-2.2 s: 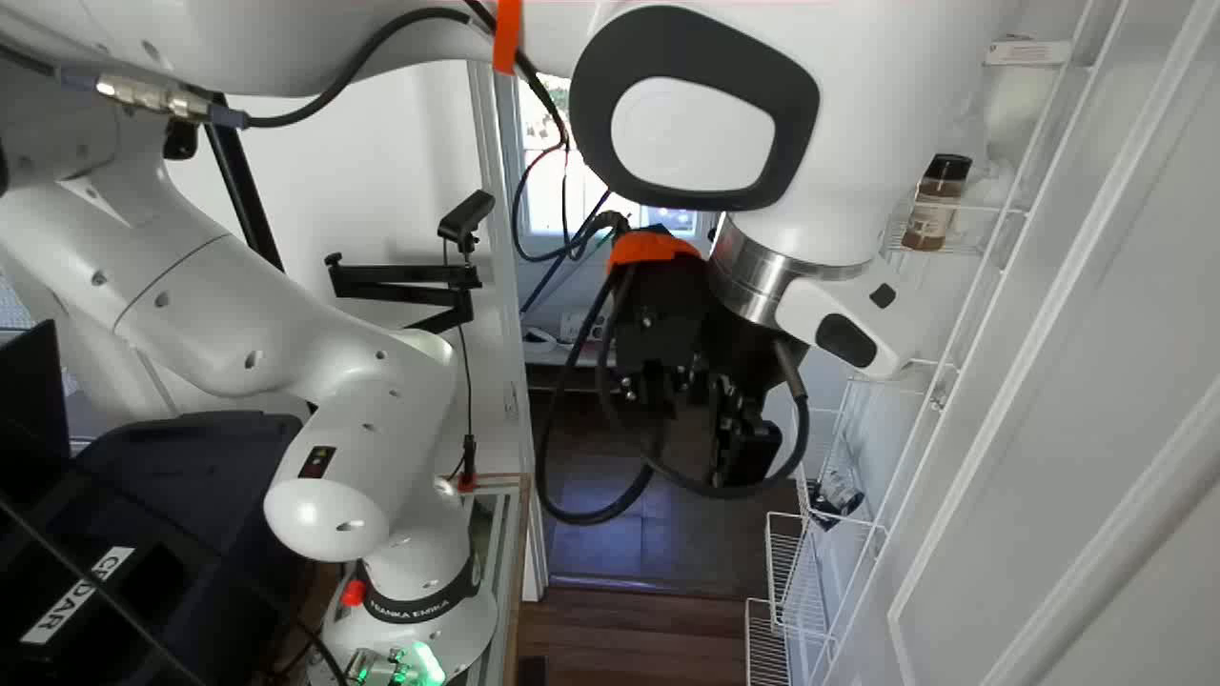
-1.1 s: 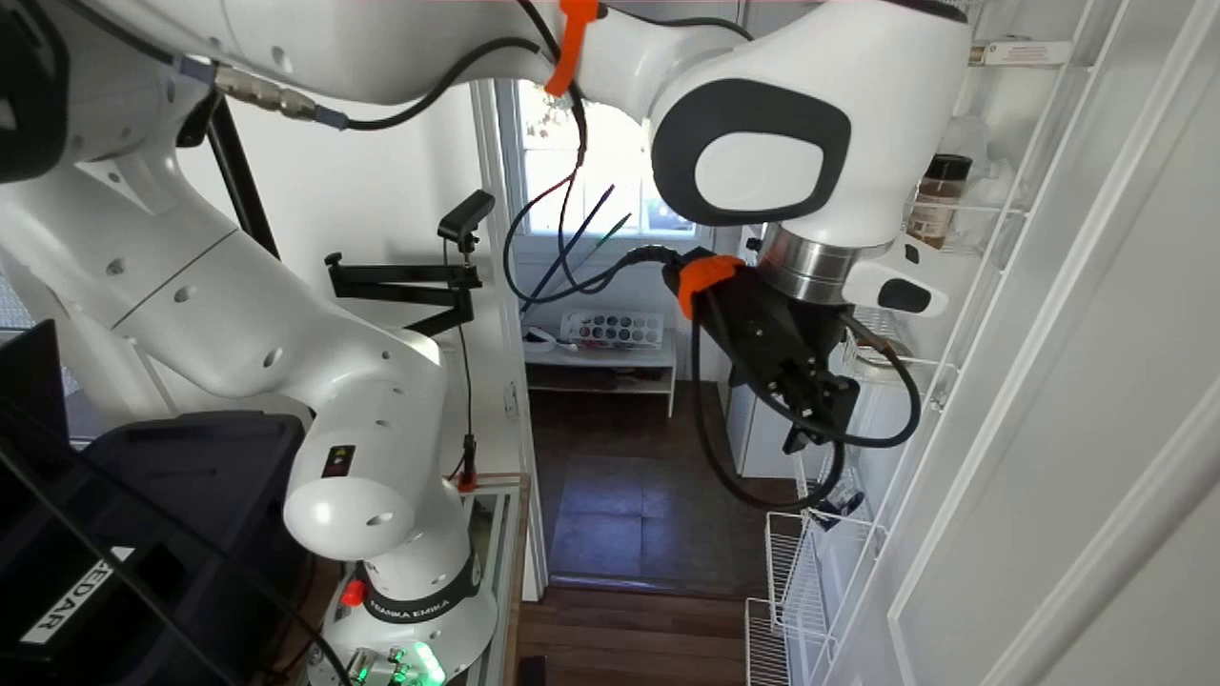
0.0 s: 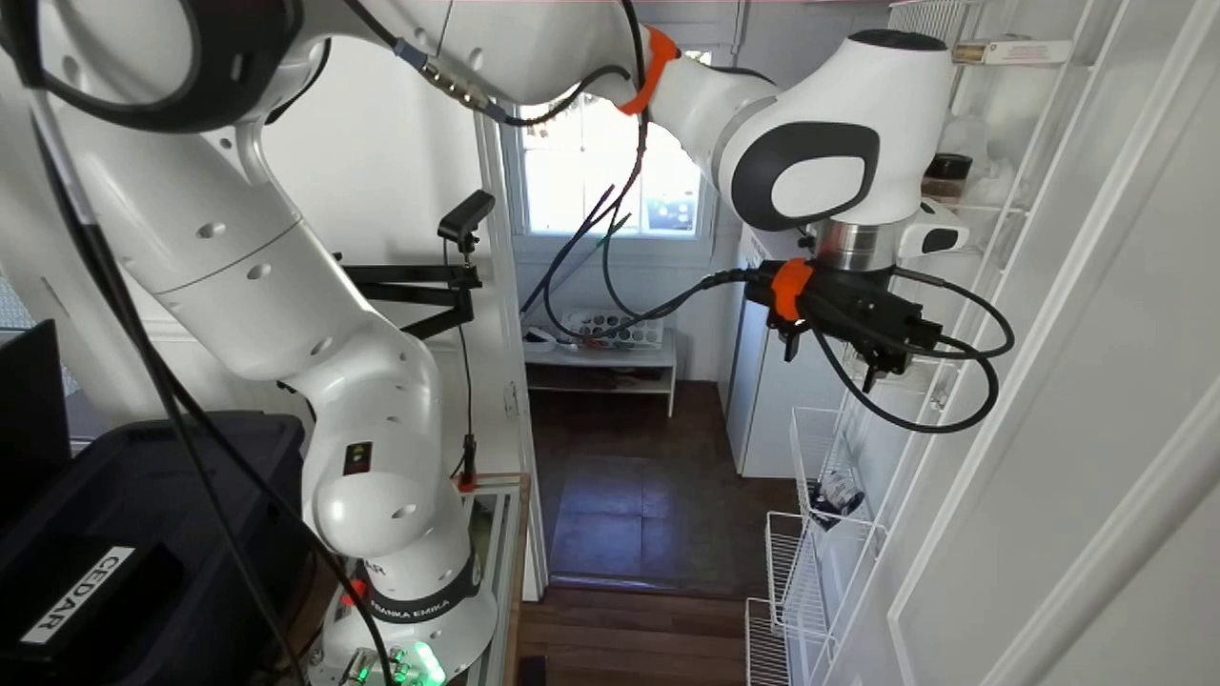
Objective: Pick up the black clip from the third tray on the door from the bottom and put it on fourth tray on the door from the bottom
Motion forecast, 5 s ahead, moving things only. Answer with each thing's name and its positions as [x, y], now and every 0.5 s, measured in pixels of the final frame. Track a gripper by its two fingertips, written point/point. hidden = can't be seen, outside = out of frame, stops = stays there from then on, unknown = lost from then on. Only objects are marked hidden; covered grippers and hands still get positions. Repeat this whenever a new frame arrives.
gripper: [867, 388]/[796, 360] [902, 354]/[826, 334] [883, 319]/[811, 306] [859, 312]/[791, 304] [862, 315]/[794, 315] [867, 304]/[800, 310] [868, 300]/[803, 308] [857, 299]/[813, 306] [843, 299]/[833, 301] [842, 295]/[836, 296] [836, 275]/[830, 276]

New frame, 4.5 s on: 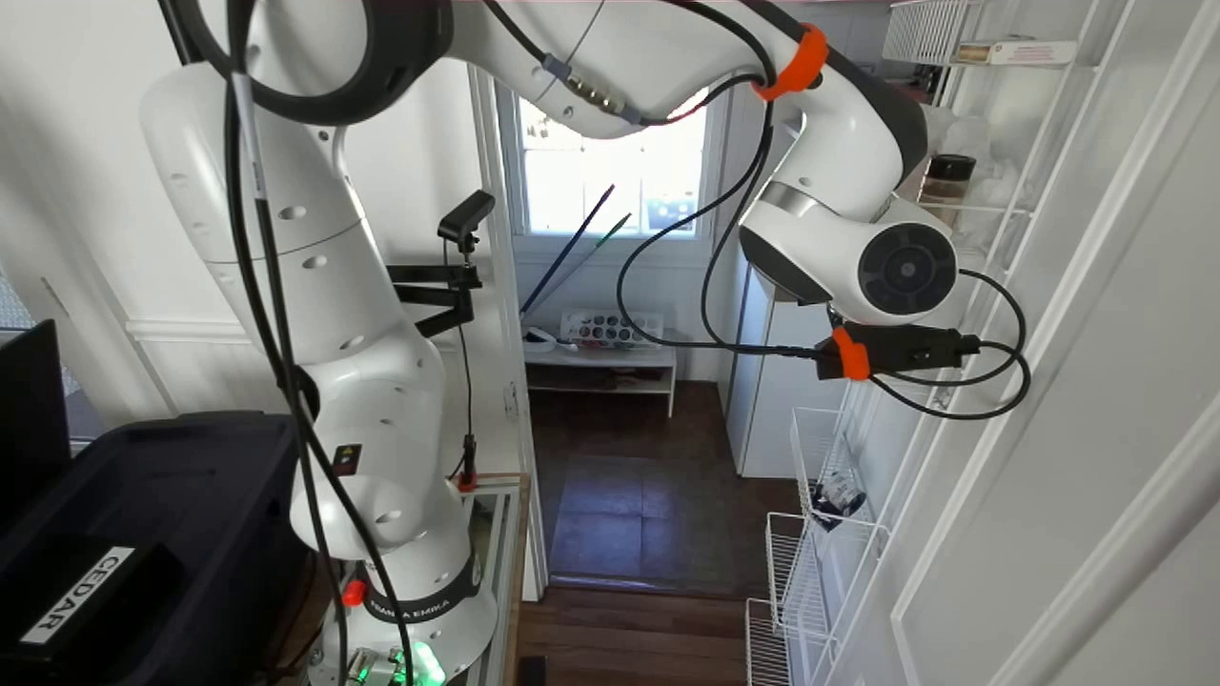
gripper: [842, 294]/[835, 295] [835, 275]/[829, 276] [815, 275]/[808, 276] [795, 252]/[789, 253] [807, 203]/[800, 205] [837, 155]/[829, 157] [862, 143]/[855, 147] [868, 143]/[861, 147] [874, 148]/[867, 151] [875, 153]/[868, 157] [896, 139]/[853, 161]

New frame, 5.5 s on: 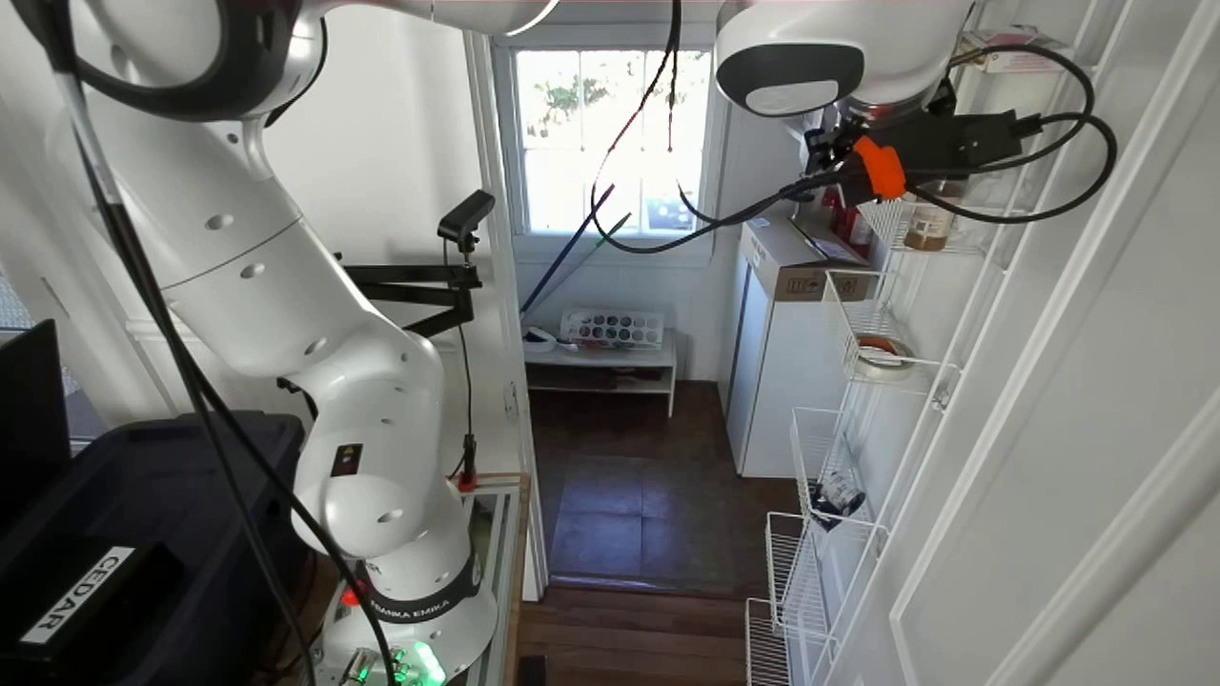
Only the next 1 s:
gripper: [908, 147]/[832, 173] [889, 148]/[811, 168] [880, 132]/[797, 152]

